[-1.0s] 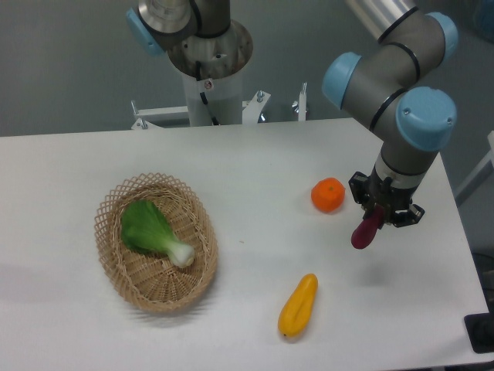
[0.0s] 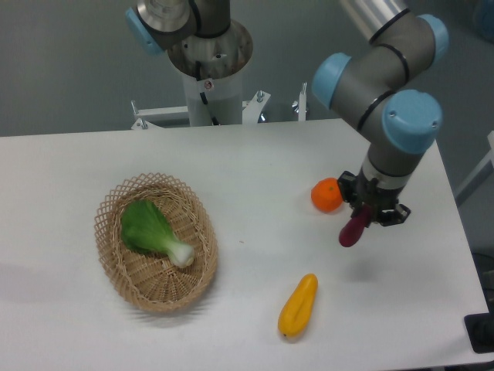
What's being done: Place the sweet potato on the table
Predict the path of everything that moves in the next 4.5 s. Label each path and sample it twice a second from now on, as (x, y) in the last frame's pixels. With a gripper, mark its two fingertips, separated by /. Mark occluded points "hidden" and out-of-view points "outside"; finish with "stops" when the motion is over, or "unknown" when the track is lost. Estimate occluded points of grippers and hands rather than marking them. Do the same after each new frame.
purple sweet potato: (360, 223) (312, 214) (270, 201) (252, 193) stops
gripper: (369, 220)/(363, 217) (315, 214)/(310, 210) (275, 200)/(272, 197) (258, 192)/(255, 187) (260, 200)/(246, 180) (272, 211)/(248, 181) (309, 213)/(280, 185) (354, 221)/(318, 195) (393, 220)/(354, 195) (407, 221)/(369, 194)

